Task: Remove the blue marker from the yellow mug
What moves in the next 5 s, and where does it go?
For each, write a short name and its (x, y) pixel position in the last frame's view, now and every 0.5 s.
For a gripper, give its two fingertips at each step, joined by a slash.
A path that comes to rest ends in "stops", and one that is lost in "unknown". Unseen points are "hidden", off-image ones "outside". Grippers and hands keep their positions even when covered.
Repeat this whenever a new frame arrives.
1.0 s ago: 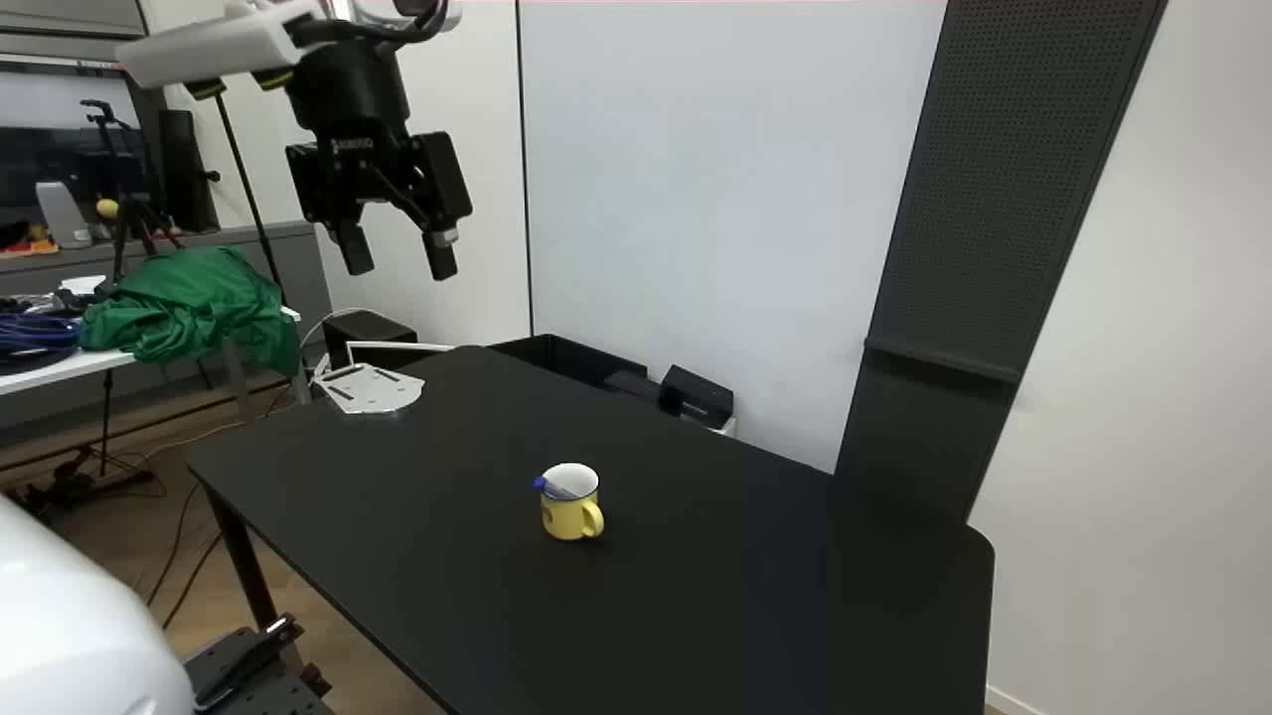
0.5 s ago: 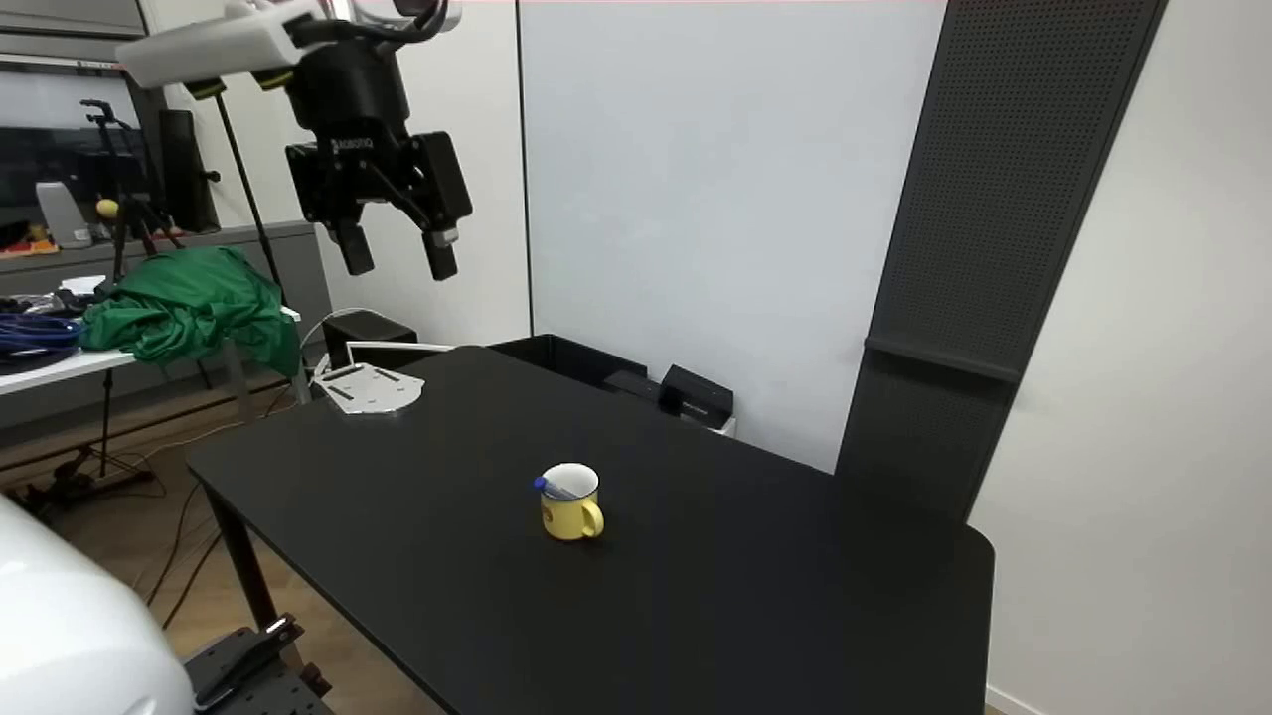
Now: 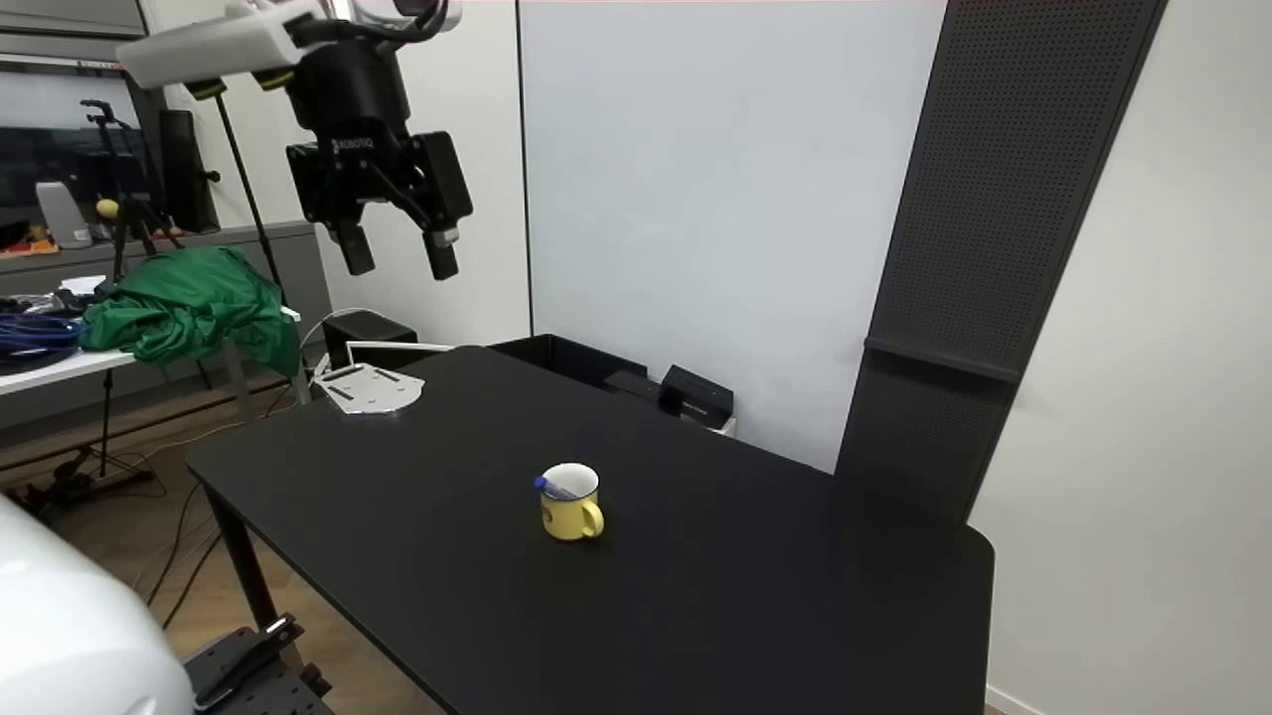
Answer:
gripper: (446, 273)/(369, 270) (569, 263)/(496, 268) (656, 317)/(588, 318) (646, 348)/(582, 347) (622, 360)/(558, 359) (562, 396)/(501, 399) (580, 449)/(523, 457) (581, 445)/(525, 452) (574, 459)/(519, 464) (579, 484)/(523, 488) (575, 477)/(521, 483)

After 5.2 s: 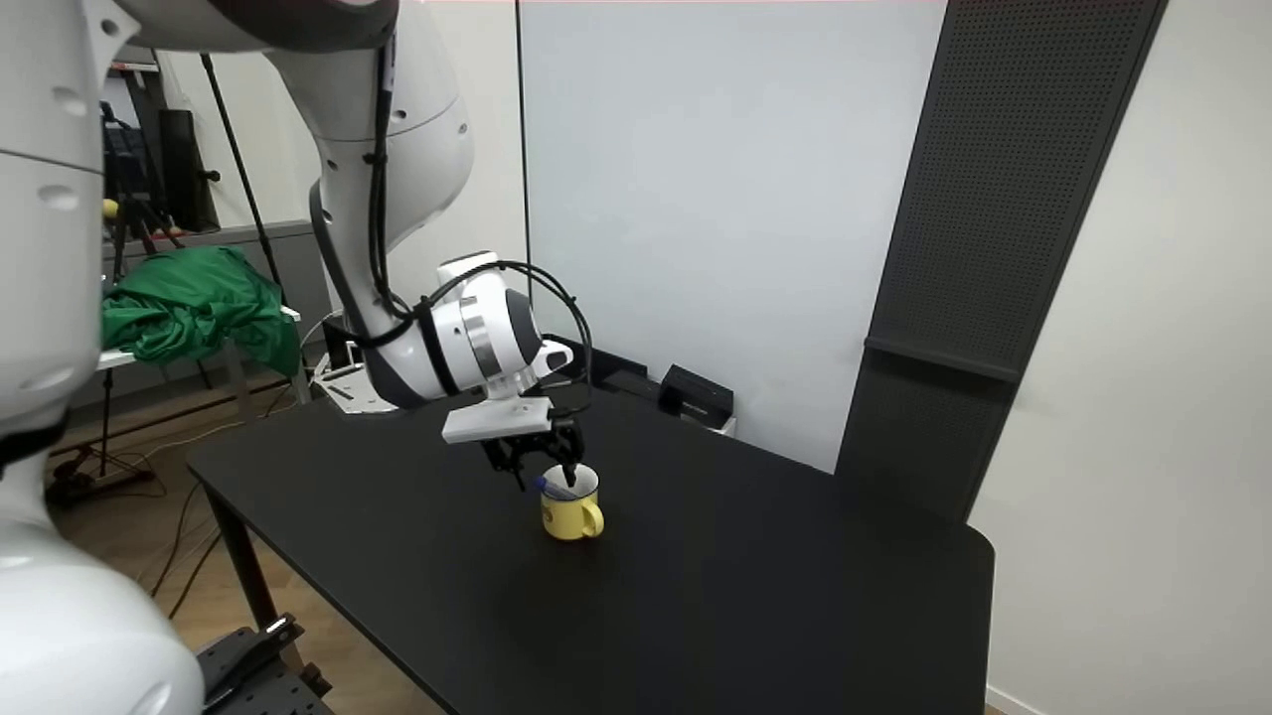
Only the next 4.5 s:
blue marker: (562, 495) (563, 493) (565, 490) (583, 429) (598, 425) (613, 437) hidden hidden hidden (620, 564)
gripper: (570, 481)/(527, 486) (562, 487)/(546, 489) (559, 478)/(547, 479) (570, 423)/(557, 425) (615, 388)/(603, 392) (612, 429)/(599, 429) (601, 477)/(588, 475) (594, 509)/(581, 506) (618, 514)/(605, 510) (629, 524)/(607, 518)

